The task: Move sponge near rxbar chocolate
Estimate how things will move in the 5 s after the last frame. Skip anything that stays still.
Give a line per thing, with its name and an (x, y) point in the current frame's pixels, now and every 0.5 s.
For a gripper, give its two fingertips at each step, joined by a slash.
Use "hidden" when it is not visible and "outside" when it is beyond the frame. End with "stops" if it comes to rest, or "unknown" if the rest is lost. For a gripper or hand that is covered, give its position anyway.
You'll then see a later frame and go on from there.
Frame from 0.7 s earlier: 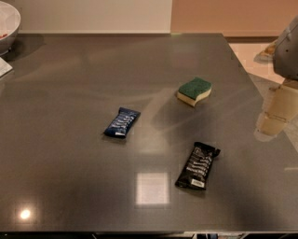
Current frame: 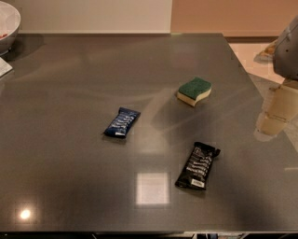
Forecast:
robot gripper: (263, 136)/(257, 59) (248, 129)/(246, 60) (233, 121)/(234, 60) (219, 116)/(224, 63) (205, 108)/(212, 64) (197, 105)/(204, 68) (193, 104)/(199, 73) (191, 104)/(195, 77) (191, 102)/(193, 81) (192, 100)/(193, 83) (196, 103)/(197, 84)

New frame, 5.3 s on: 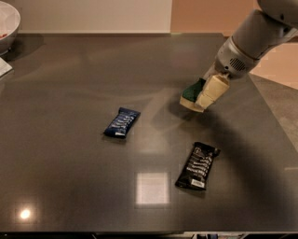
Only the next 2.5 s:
green and yellow sponge: (199, 95) (205, 110) (210, 124) (212, 135) (211, 136) (211, 137)
robot gripper: (199, 106)/(200, 86) (208, 123)/(205, 96) (214, 139)/(207, 108) (219, 151)/(210, 114) (222, 155)/(215, 105) (224, 157)/(219, 99)

